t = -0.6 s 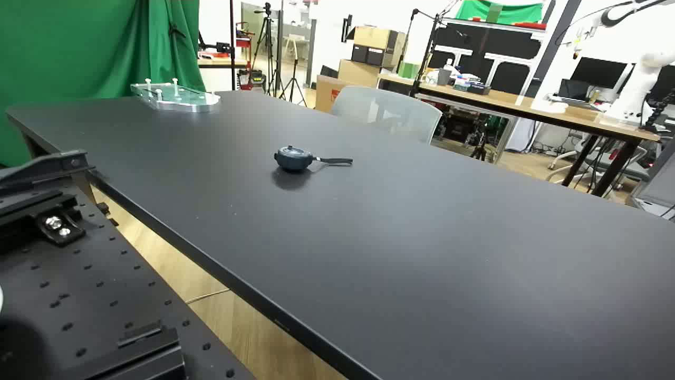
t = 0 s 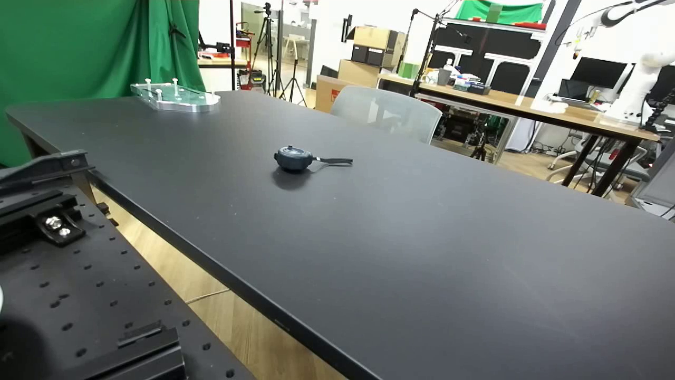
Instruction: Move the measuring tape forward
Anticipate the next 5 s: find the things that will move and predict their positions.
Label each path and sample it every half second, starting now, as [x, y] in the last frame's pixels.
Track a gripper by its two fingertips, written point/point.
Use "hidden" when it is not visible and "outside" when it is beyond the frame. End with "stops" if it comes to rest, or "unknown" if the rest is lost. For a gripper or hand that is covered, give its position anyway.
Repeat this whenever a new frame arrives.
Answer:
gripper: outside outside outside [339, 37]/[282, 28] [331, 90]/[282, 78] [324, 101]/[275, 89] [319, 132]/[272, 123] [319, 147]/[275, 140] [315, 158]/[272, 150] [299, 162]/[272, 154] [309, 154]/[285, 143]

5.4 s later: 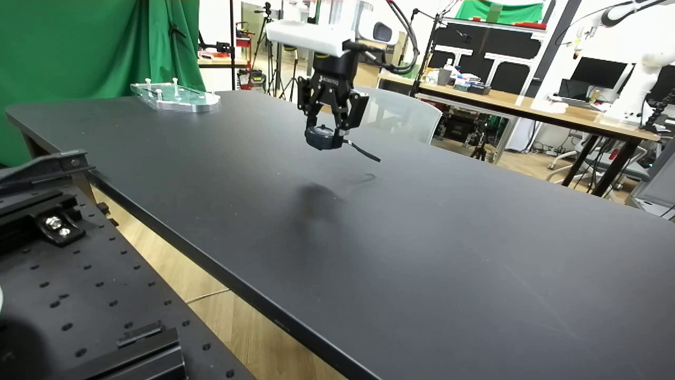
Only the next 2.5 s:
dark measuring tape with strap: [327, 139] [318, 145] [303, 160] [298, 173] [298, 186] [298, 186]
gripper: [335, 147]/[311, 137] [329, 153]/[303, 142] [313, 169]/[287, 157] [309, 182]/[283, 169] [310, 194]/[283, 180] [315, 190]/[279, 171]

